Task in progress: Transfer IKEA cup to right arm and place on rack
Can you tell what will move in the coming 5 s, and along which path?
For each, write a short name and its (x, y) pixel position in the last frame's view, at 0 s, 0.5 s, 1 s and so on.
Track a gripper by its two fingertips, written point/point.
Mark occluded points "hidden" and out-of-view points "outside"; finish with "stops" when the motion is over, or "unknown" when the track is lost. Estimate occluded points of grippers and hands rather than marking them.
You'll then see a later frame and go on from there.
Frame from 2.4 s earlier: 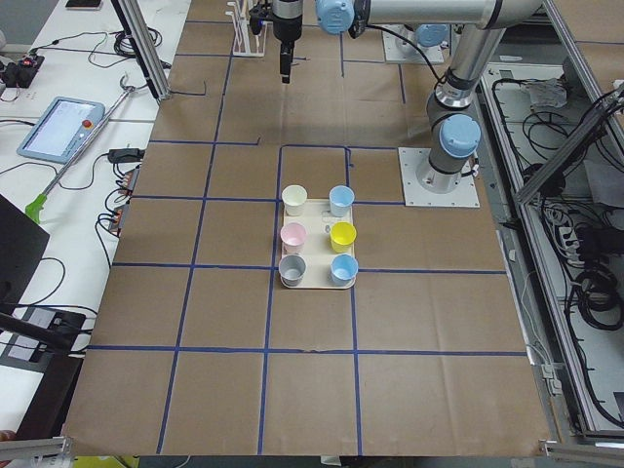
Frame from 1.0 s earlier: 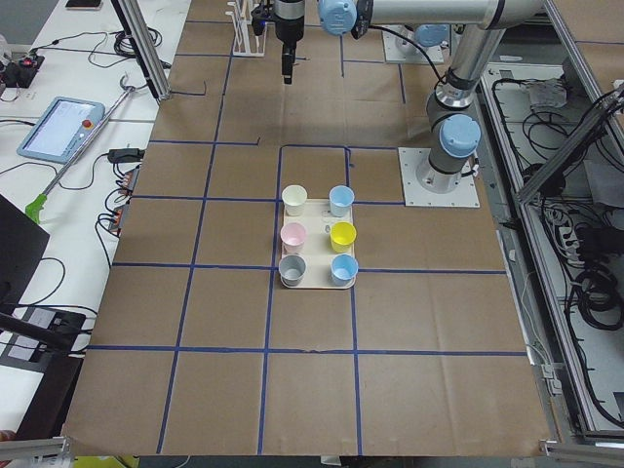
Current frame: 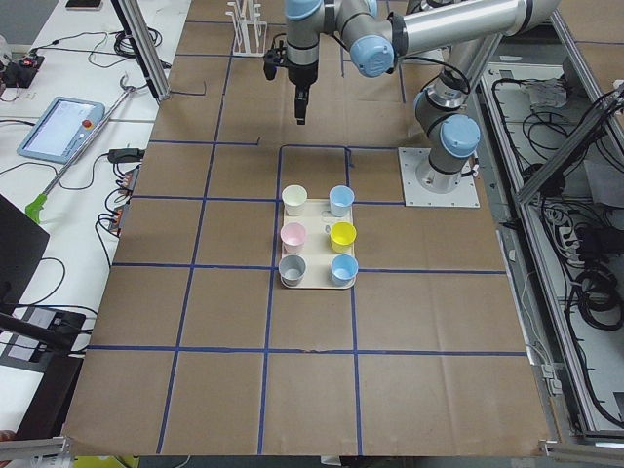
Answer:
cream cup: (294, 200) (294, 200) (294, 200) (294, 200) (294, 200) (292, 201) (291, 201) (285, 195) (275, 180) (261, 146) (246, 111)
robot's left gripper: (305, 135)/(308, 113) (309, 160)/(313, 137) (305, 178)/(309, 156) (299, 193)/(302, 170) (297, 200)/(300, 177) (295, 203)/(297, 182) (294, 199)/(295, 189) (290, 190)/(290, 189) (277, 171)/(277, 170) (252, 133)/(252, 132) (236, 96)/(236, 95)
robot's right gripper: (310, 1)/outside (310, 1)/outside (310, 1)/outside (310, 1)/outside (310, 2)/outside (310, 2)/outside (310, 2)/outside (310, 2)/outside (304, 1)/outside (287, 2)/outside (273, 3)/(280, 7)

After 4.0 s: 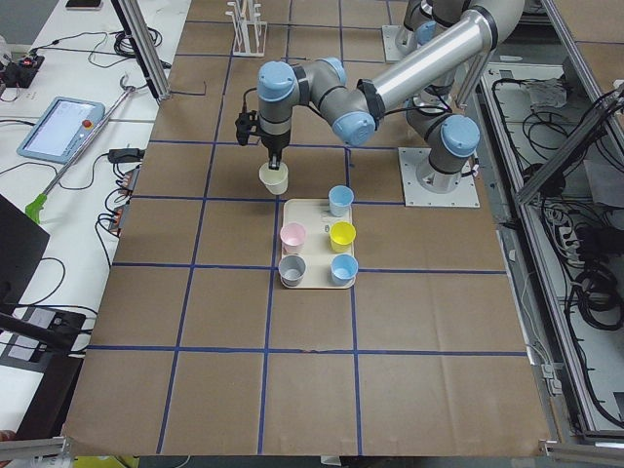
cream cup: (274, 178) (260, 143) (245, 108) (231, 73) (247, 56) (257, 47) (259, 45) (262, 44) stops
robot's left gripper: (275, 168)/(275, 168) (251, 130)/(251, 129) (235, 93)/(235, 92) (238, 68)/(239, 67) (258, 49)/(258, 49) (271, 42)/(271, 41) (269, 41)/(270, 40) (272, 39)/(272, 38) stops
robot's right gripper: (302, 1)/outside (285, 1)/outside (273, 3)/(279, 8) (265, 6)/(273, 20) (260, 6)/(267, 26) (257, 14)/(265, 33) (256, 22)/(266, 41) (255, 18)/(268, 42) (254, 18)/(267, 42) (257, 28)/(270, 51) (254, 27)/(267, 50)

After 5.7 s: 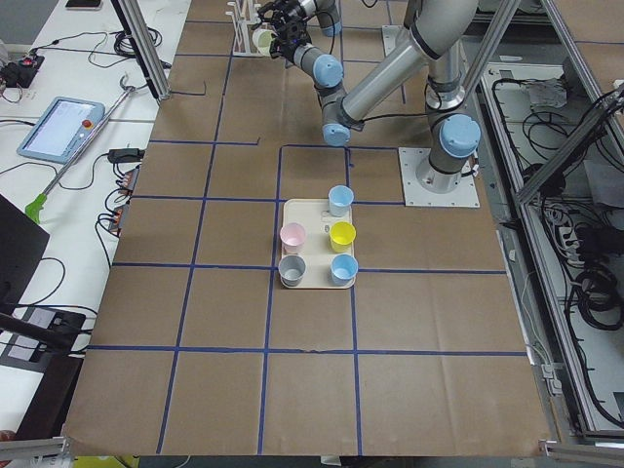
cream cup: (264, 42) (264, 42) (264, 42) (264, 42) (263, 41) (262, 39) (254, 27) (245, 8) hidden hidden hidden
robot's left gripper: (273, 36)/(274, 36) (273, 37)/(274, 36) (273, 36)/(274, 35) (271, 37)/(276, 33) (267, 40)/(283, 27) (262, 56)/(281, 37) (252, 75)/(266, 52) (238, 86)/(246, 61) (253, 85)/(255, 64) (282, 82)/(282, 61) (287, 82)/(290, 63)
robot's right gripper: (254, 32)/(267, 54) (254, 34)/(265, 53) (254, 35)/(264, 52) (254, 36)/(264, 52) (254, 36)/(264, 52) (251, 32)/(260, 48) (244, 23)/(248, 31) (237, 1)/outside outside outside outside

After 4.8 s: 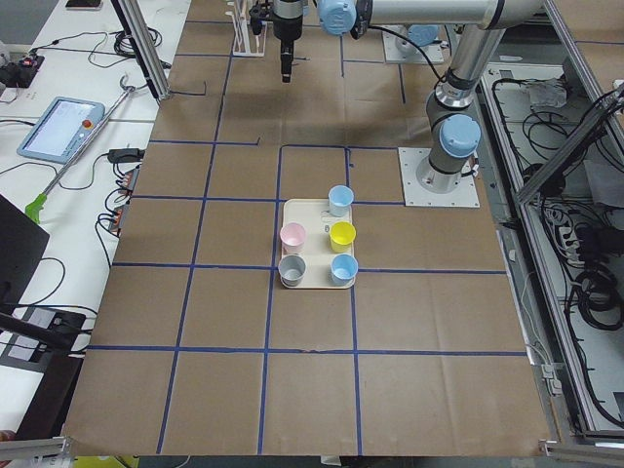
cream cup: hidden hidden (227, 0) (227, 1) (227, 2) (228, 4) (229, 7) (230, 11) (230, 16) (231, 20) (231, 21)
robot's left gripper: (286, 83)/(287, 63) (289, 83)/(292, 64) (294, 91)/(297, 72) (318, 126)/(318, 104) (347, 154)/(346, 131) (354, 170)/(353, 147) (347, 184)/(346, 161) (344, 195)/(343, 173) (344, 200)/(343, 178) (343, 201)/(342, 181) (343, 196)/(343, 193)
robot's right gripper: outside outside outside outside outside (221, 2)/outside (222, 5)/outside (222, 6)/outside (223, 9)/outside (222, 0)/outside outside

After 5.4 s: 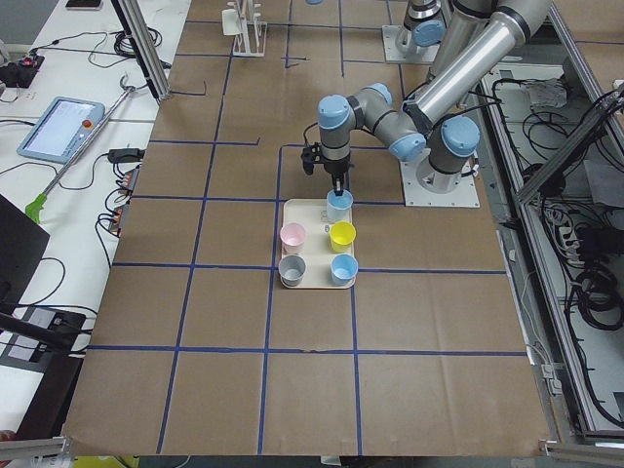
light blue cup: (339, 205) (310, 177) (280, 149) (251, 121) (223, 92) (213, 76) (220, 64) (235, 53) (250, 43) (254, 40) (257, 37)
robot's left gripper: (338, 195)/(338, 194) (311, 179)/(311, 179) (280, 141)/(280, 141) (254, 111)/(254, 110) (230, 85)/(230, 84) (222, 72)/(222, 71) (226, 51)/(227, 50) (247, 48)/(247, 48) (263, 39)/(263, 39) (268, 35)/(268, 35) (269, 35)/(269, 34)
robot's right gripper: outside outside outside/(258, 11) (259, 3)/(264, 23) (260, 7)/(267, 29) (260, 14)/(269, 35) stops

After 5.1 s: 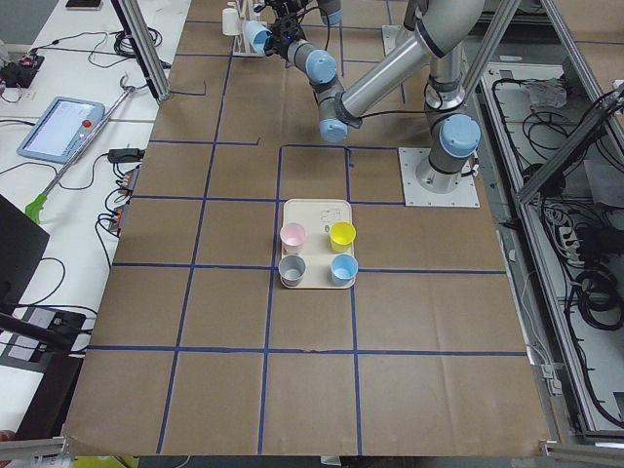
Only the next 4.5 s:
light blue cup: (257, 37) (258, 36) (259, 36) (259, 35) (259, 35) (260, 35) (260, 35) (255, 28) (248, 18) (243, 8)
robot's left gripper: (269, 34)/(270, 34) (270, 34)/(270, 33) (270, 33)/(271, 33) (270, 33)/(271, 32) (270, 32)/(271, 32) (270, 32)/(271, 31) (264, 35)/(277, 26) (256, 46)/(276, 29) (242, 71)/(259, 50) (225, 94)/(237, 69)
robot's right gripper: (256, 15)/(266, 38) (253, 19)/(263, 42) (252, 23)/(262, 45) (251, 23)/(262, 46) (251, 26)/(260, 44) (251, 27)/(259, 43) (251, 27)/(259, 43) (251, 26)/(259, 43) (243, 14)/(250, 31) outside/(238, 10)

